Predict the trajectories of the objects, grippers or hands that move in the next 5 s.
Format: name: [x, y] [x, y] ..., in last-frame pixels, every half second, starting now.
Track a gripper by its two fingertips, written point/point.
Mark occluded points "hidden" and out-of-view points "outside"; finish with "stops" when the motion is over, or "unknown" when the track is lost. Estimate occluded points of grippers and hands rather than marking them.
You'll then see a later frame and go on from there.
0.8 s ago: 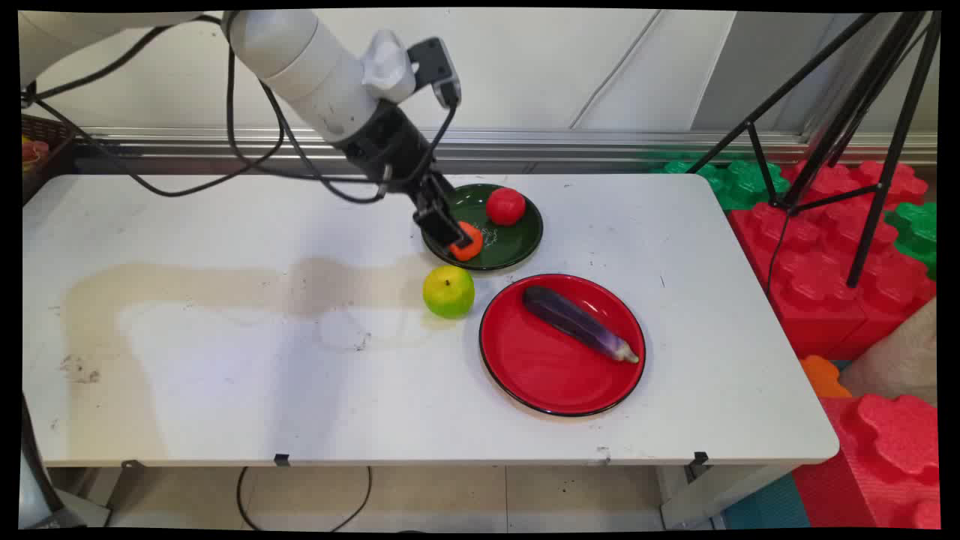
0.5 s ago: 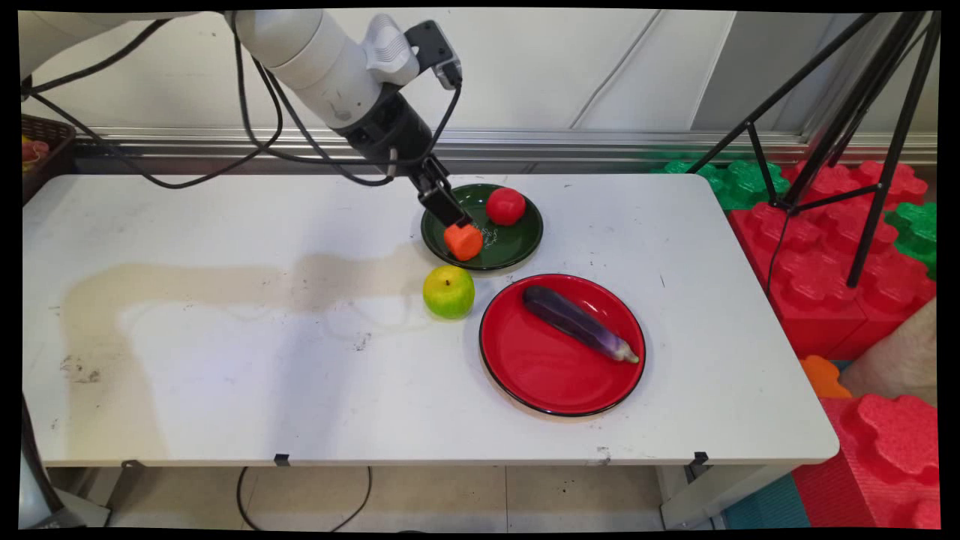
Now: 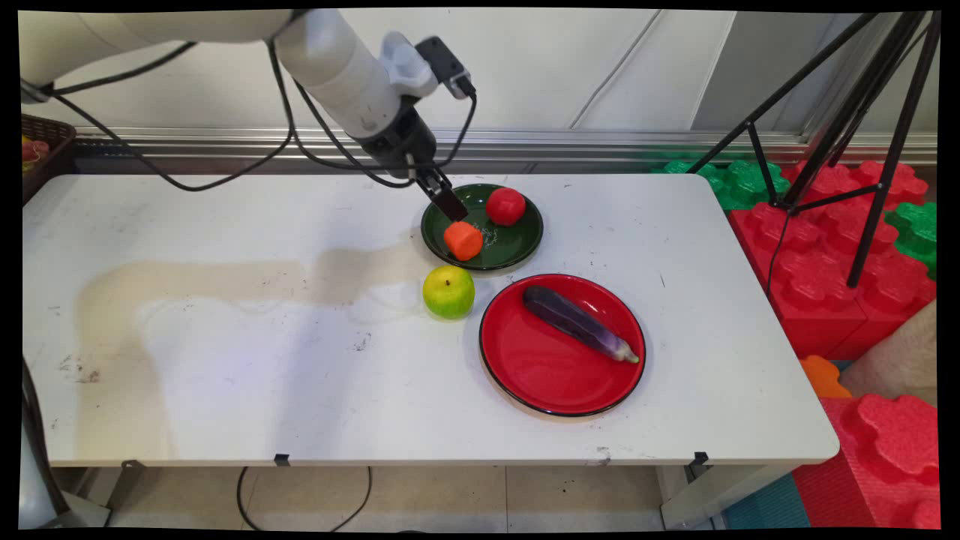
orange carrot piece: [463, 240] [463, 240] [463, 240] [463, 240] [463, 237] [465, 225] [482, 208] [507, 254] [533, 300] [545, 327] [549, 341]
robot gripper: [461, 218]/[453, 213] [465, 230]/[455, 220] [470, 241]/[456, 227] [475, 248]/[458, 233] [474, 243]/[459, 231] [474, 230]/[461, 218] [483, 219]/[480, 201] [505, 267]/[505, 247] [527, 314]/[530, 292] [538, 342]/[542, 319] [542, 357]/[546, 333]

